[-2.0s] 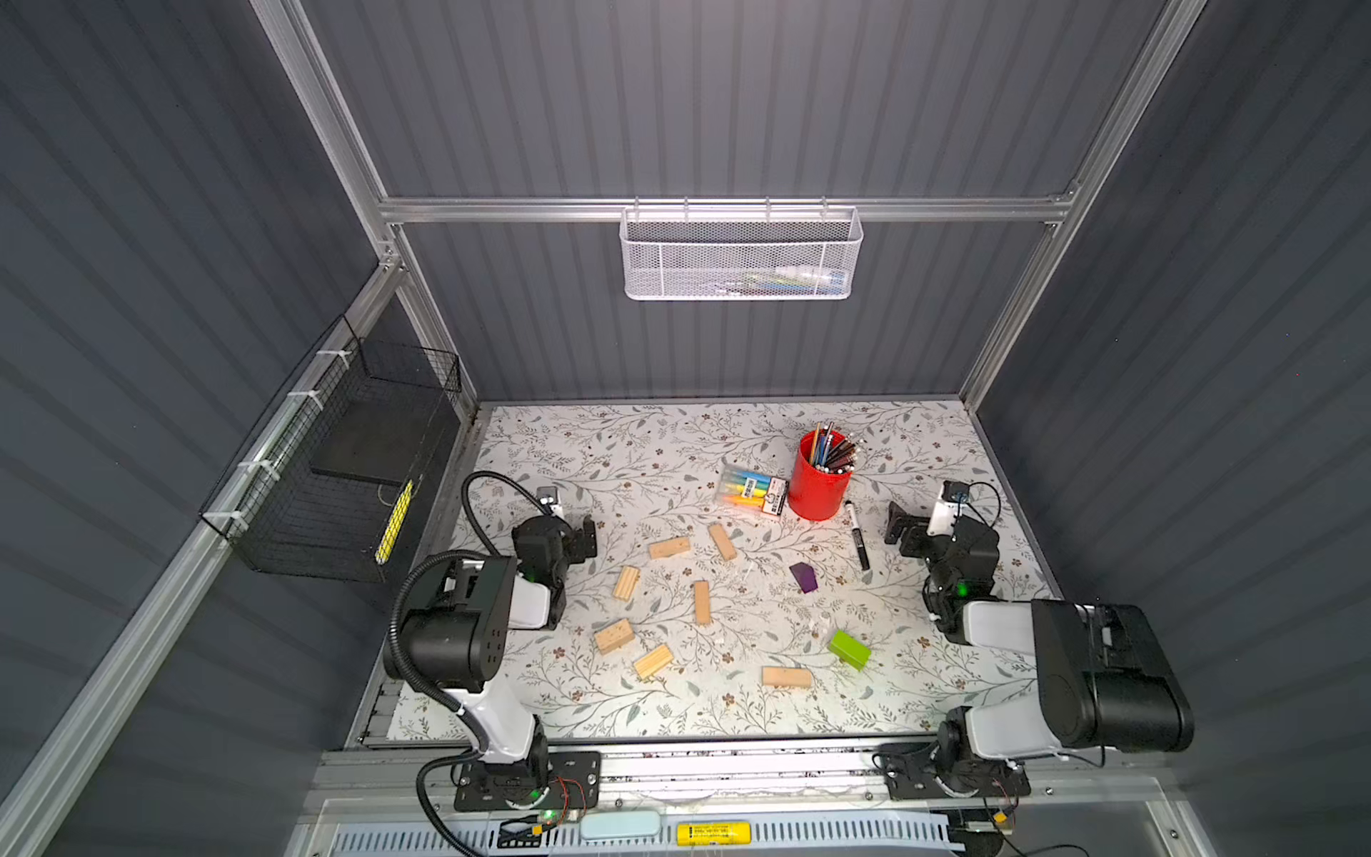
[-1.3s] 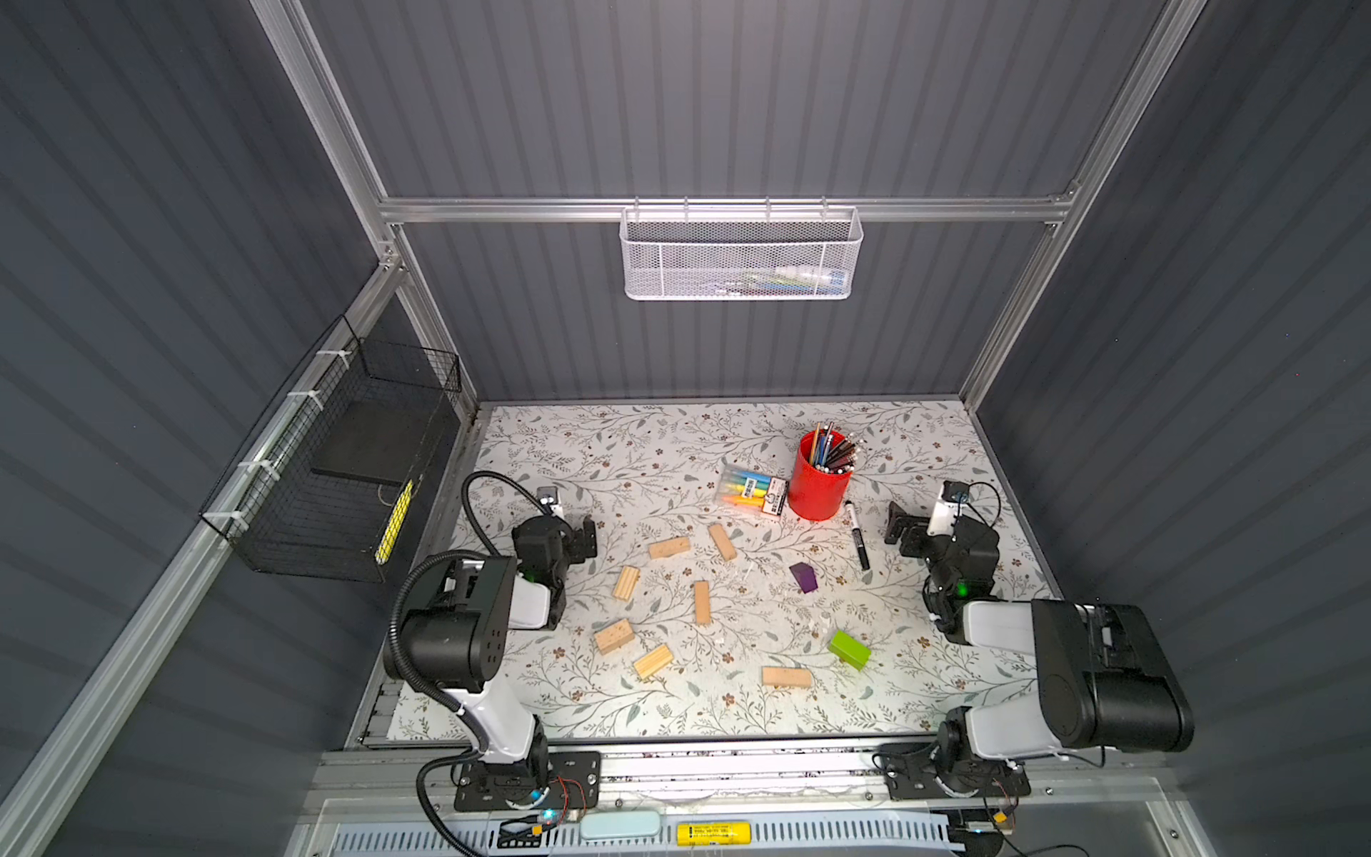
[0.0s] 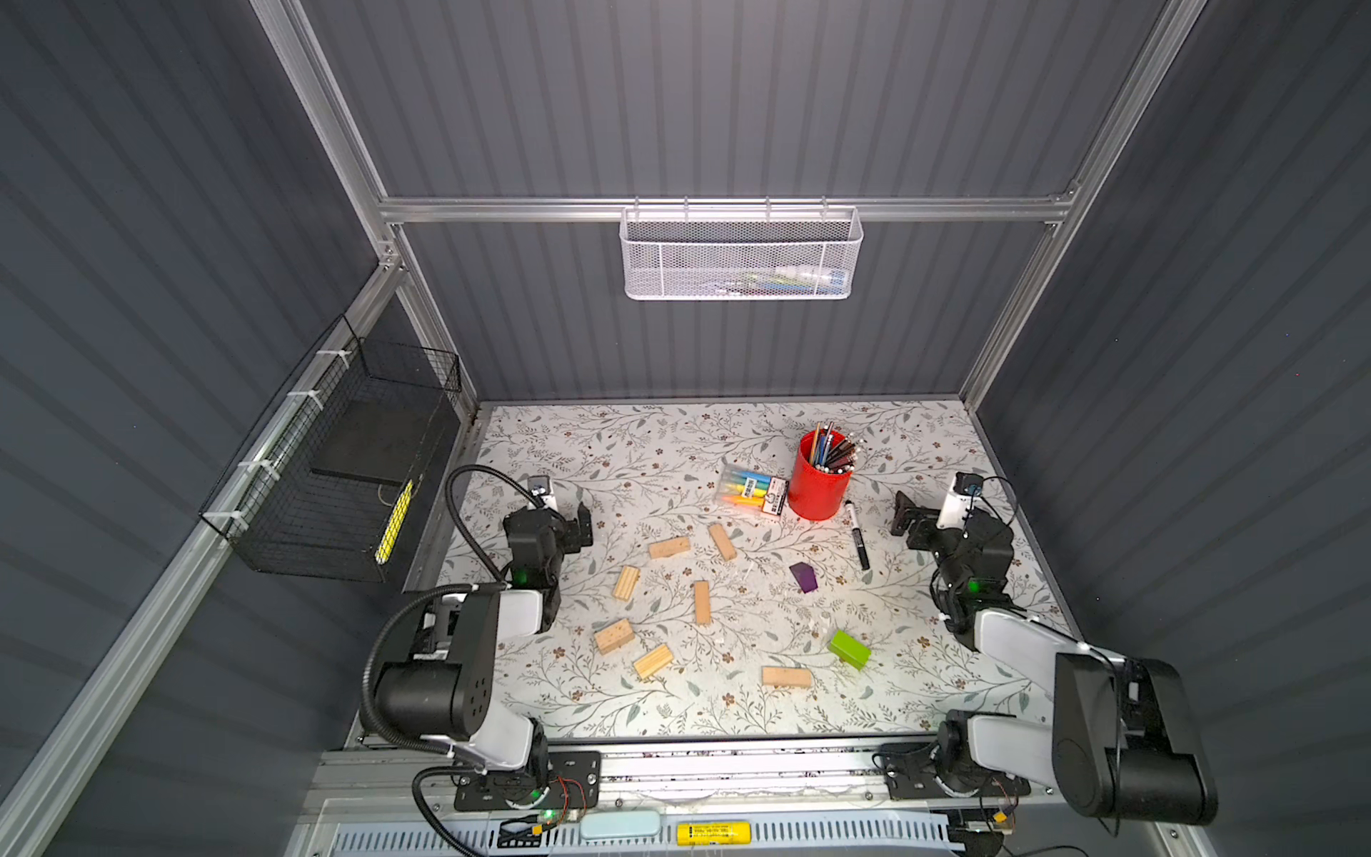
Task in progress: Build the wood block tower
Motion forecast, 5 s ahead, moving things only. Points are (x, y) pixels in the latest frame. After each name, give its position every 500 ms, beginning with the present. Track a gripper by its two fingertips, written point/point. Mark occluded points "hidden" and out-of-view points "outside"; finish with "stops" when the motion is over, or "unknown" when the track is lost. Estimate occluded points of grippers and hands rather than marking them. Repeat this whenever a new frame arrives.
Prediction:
wooden block: (668, 546) (668, 546) (668, 546) (668, 546) hidden hidden hidden (671, 554) (687, 556) (700, 553) (700, 553)
robot's left gripper: (528, 509)/(580, 505) (515, 495)/(566, 476) (546, 518)/(592, 491) (615, 531)/(665, 523) (641, 533)/(689, 545) (652, 538)/(690, 553) (661, 544)/(682, 552) (669, 548)/(682, 550) (688, 559)/(700, 558) (696, 553)/(708, 552) (693, 552)/(712, 551)
robot's right gripper: (901, 492)/(954, 495) (920, 487)/(968, 508) (904, 515)/(949, 541) (822, 551)/(869, 559) (777, 568)/(823, 571) (770, 561)/(816, 566) (769, 558)/(814, 563) (767, 559)/(812, 565) stops

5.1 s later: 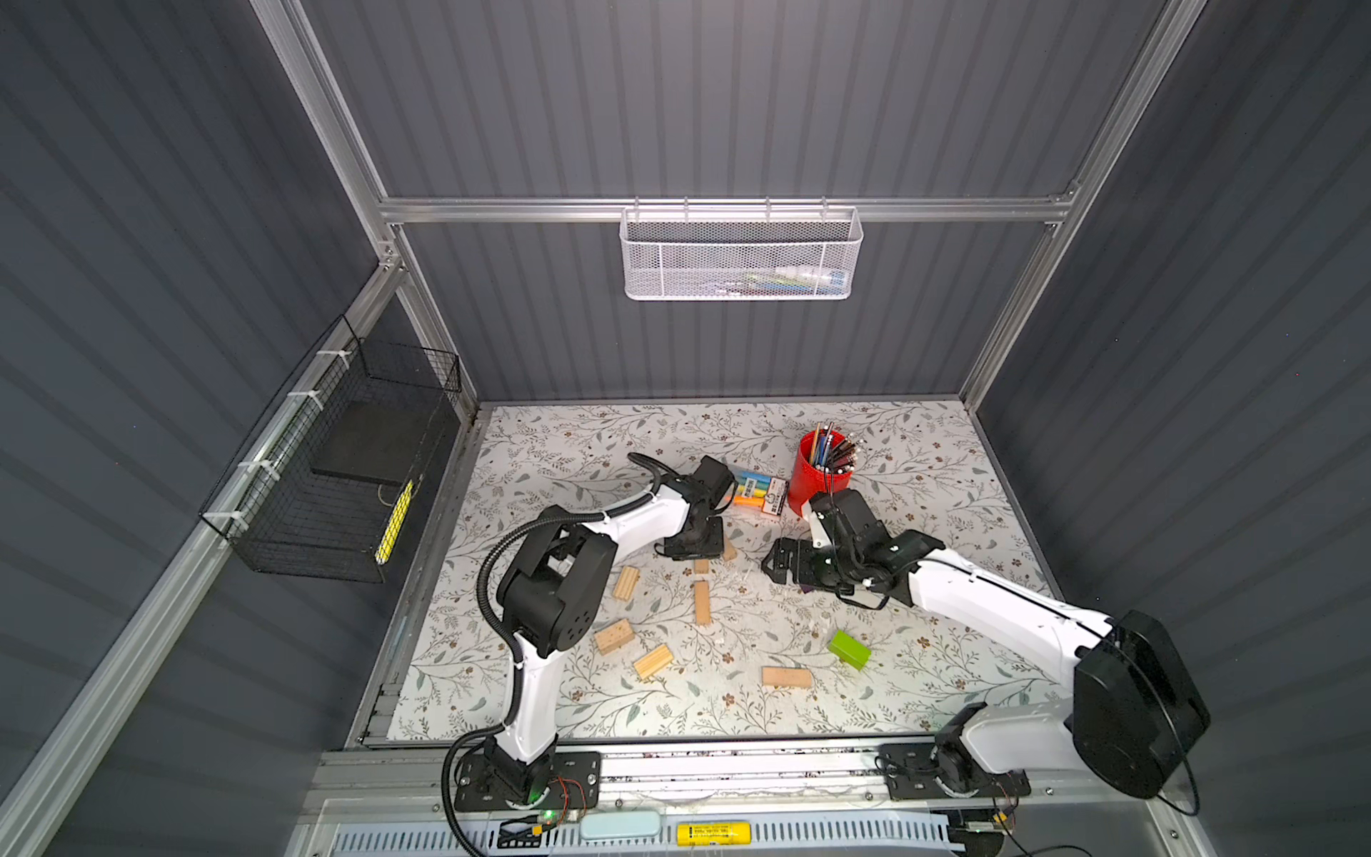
robot's left gripper: (691, 553)/(711, 551) (663, 547)/(687, 544) (645, 548)/(668, 542) (646, 543)/(669, 536) (647, 544)/(669, 537) (653, 544)/(673, 537) (656, 544)/(676, 537) (667, 547)/(686, 541) (680, 554)/(695, 548) (687, 554)/(699, 549) (691, 553)/(701, 549)
robot's right gripper: (763, 564)/(808, 572) (737, 542)/(775, 541) (722, 539)/(746, 535) (716, 537)/(735, 534) (719, 541)/(730, 538) (722, 550)/(732, 550) (715, 552)/(730, 554) (724, 551)/(736, 554) (723, 554)/(731, 557) stops

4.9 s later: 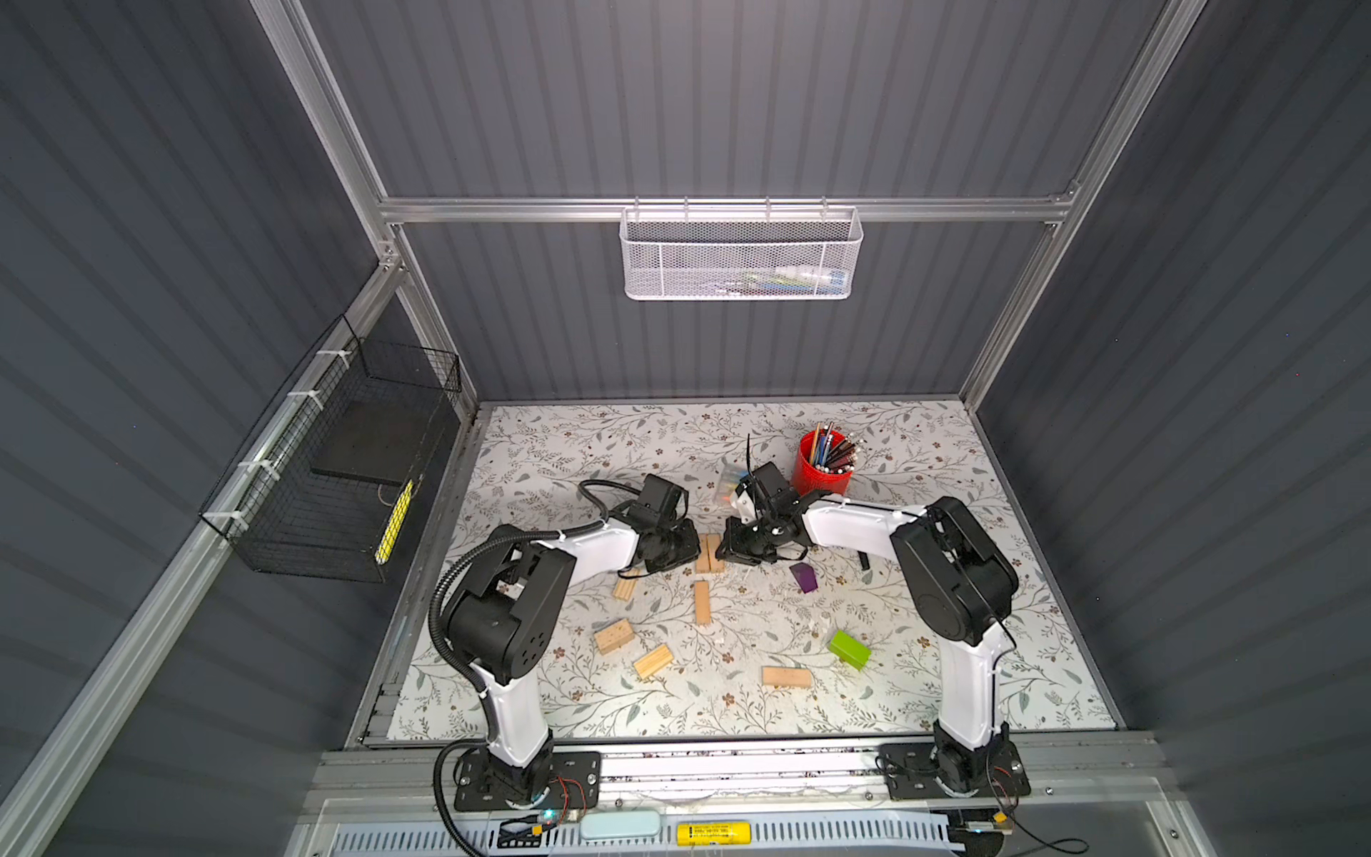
robot's left gripper: (689, 554)/(700, 550) (693, 553)/(702, 549) (694, 555)/(704, 552) (689, 554)/(701, 551) (685, 536)/(697, 533) (676, 544)/(689, 540) (674, 580)/(695, 576) (691, 612)/(715, 610) (689, 608)/(710, 607) (693, 607)/(705, 606) (688, 588)/(700, 587)
robot's right gripper: (717, 552)/(723, 553) (717, 551)/(722, 553) (718, 553)/(722, 554) (719, 554)/(725, 556) (717, 554)/(724, 557) (715, 555)/(722, 557) (743, 563)/(761, 567) (762, 590)/(790, 594) stops

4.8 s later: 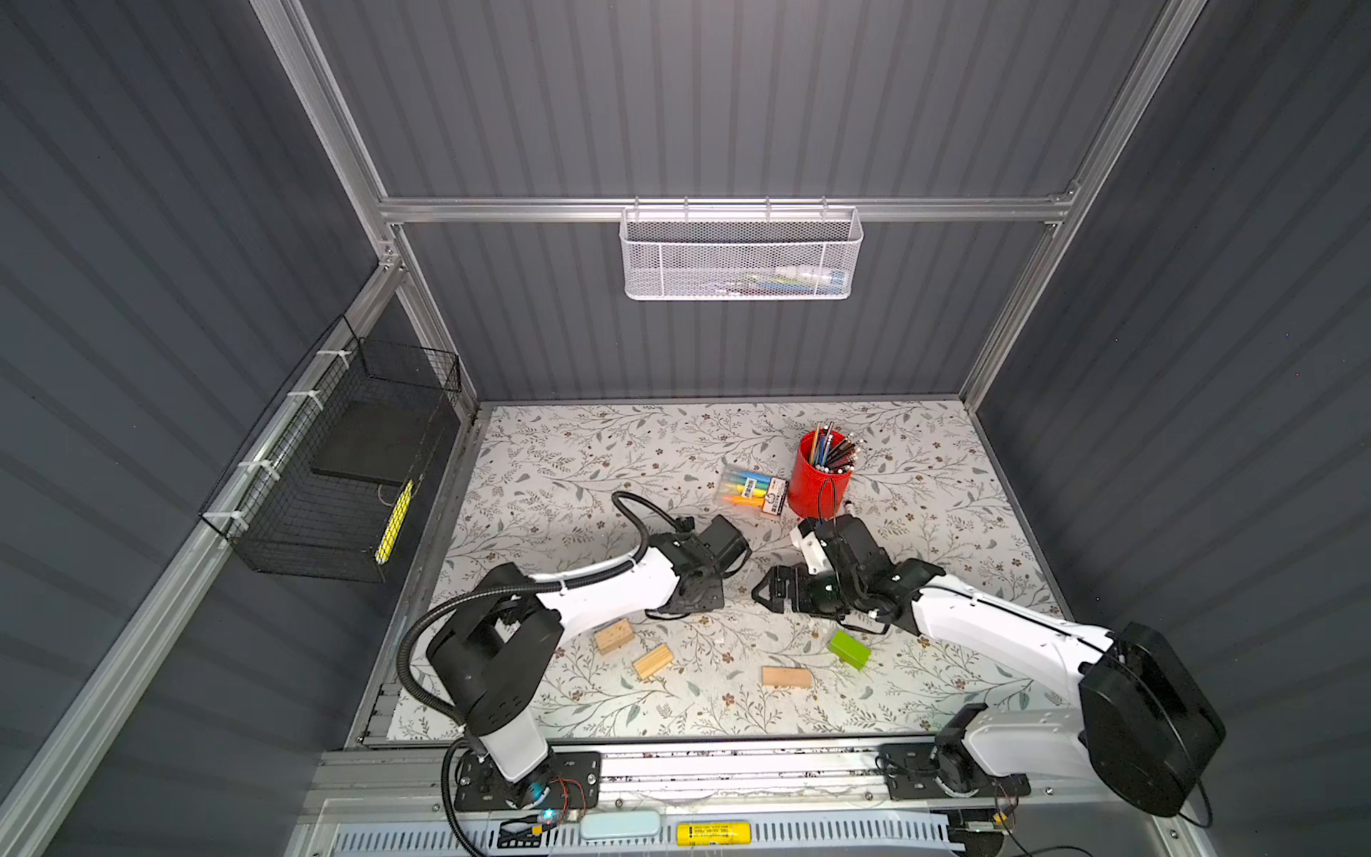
wooden block: (698, 600) (700, 568) (701, 545) stops
robot's left gripper: (689, 598)/(701, 597) (697, 549)/(709, 548) (698, 544)/(710, 544) (698, 552)/(709, 553) stops
robot's right gripper: (754, 593)/(794, 597) (752, 575)/(791, 583) (760, 559)/(798, 572) stops

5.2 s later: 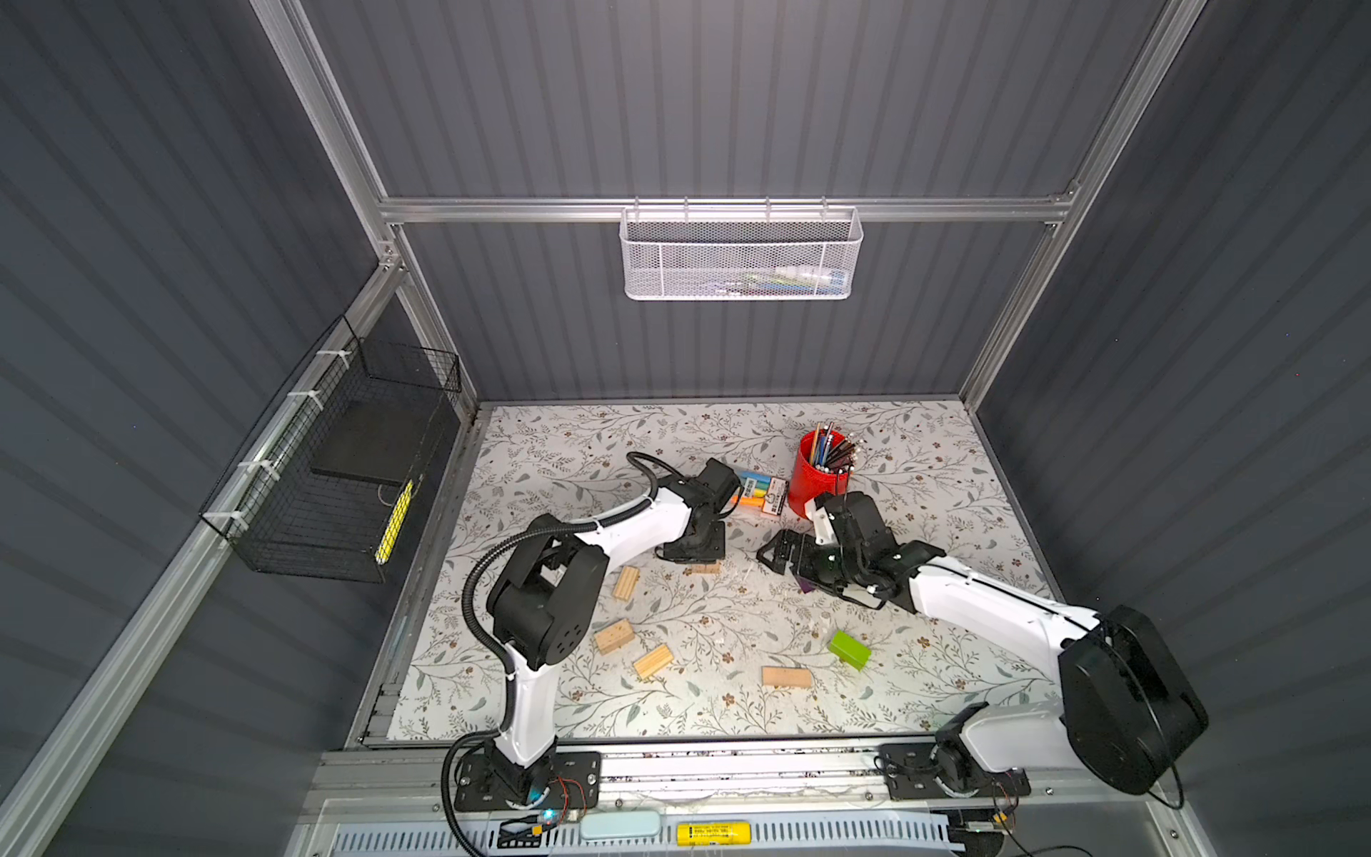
wooden block: (786, 677) (786, 677) (786, 677) (786, 677) hidden hidden hidden hidden (780, 692) (764, 628) (737, 569)
robot's left gripper: (694, 557)/(707, 557) (694, 556)/(710, 556) (683, 542)/(713, 541) (656, 570)/(704, 567) (654, 580)/(709, 574) (644, 582)/(699, 574) (635, 582)/(691, 572) (629, 582)/(684, 570) (629, 582)/(684, 569) (622, 572)/(678, 560) (617, 566)/(670, 553)
robot's right gripper: (760, 554)/(798, 568) (759, 554)/(797, 568) (752, 569)/(794, 576) (763, 633)/(811, 634) (751, 668)/(799, 659) (747, 703)/(790, 689) (761, 698)/(790, 687) (766, 694)/(786, 684) (766, 688)/(778, 682) (756, 614)/(769, 613) (723, 554)/(735, 555)

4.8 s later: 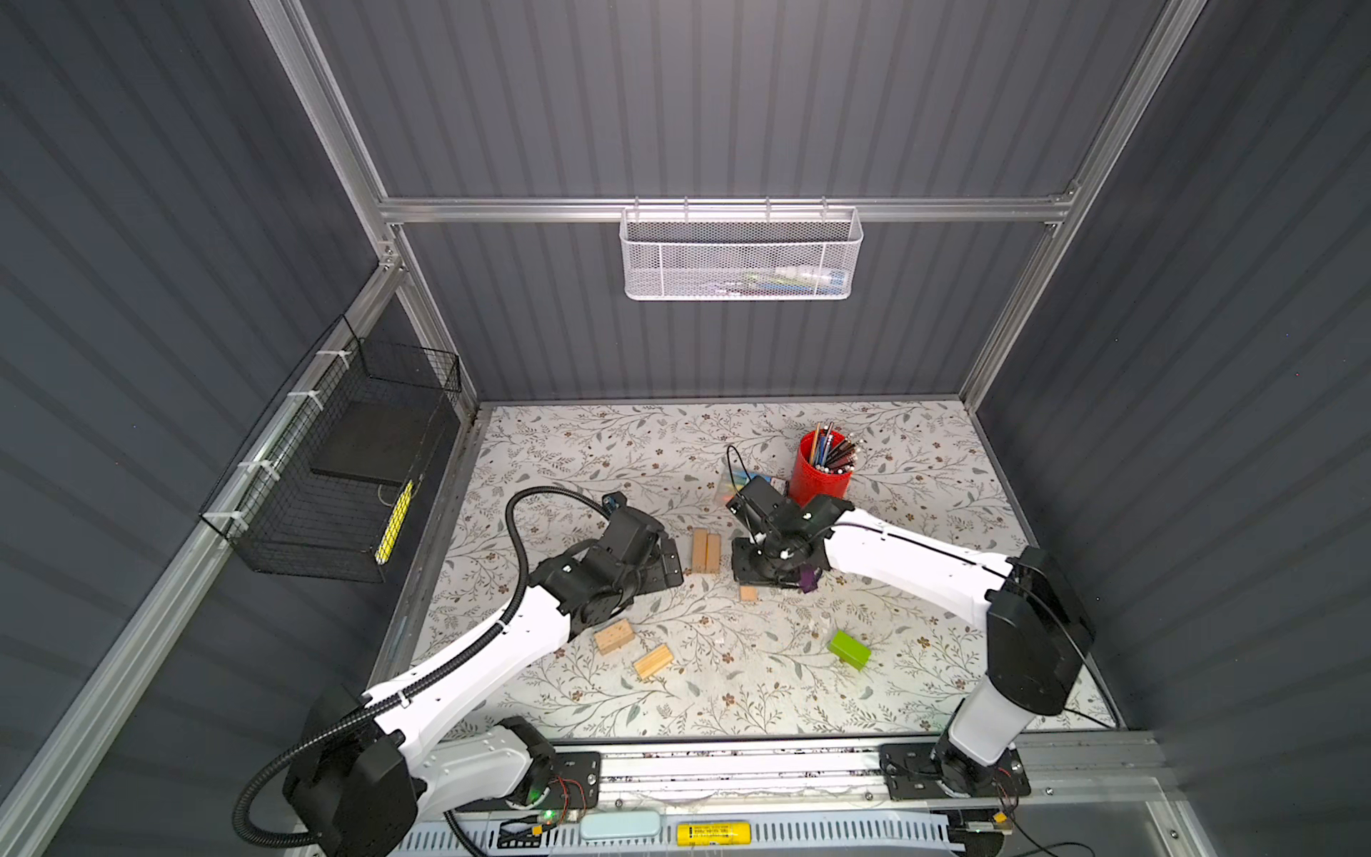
wooden block: (748, 581) (724, 555) (721, 553) stops
robot's right gripper: (737, 573)/(749, 574) (718, 550)/(729, 551) (715, 543)/(726, 545) (712, 542)/(724, 544) (709, 543)/(726, 545) (717, 538)/(734, 541) (716, 536)/(732, 541) (716, 537)/(729, 542) (714, 540)/(724, 544) stops

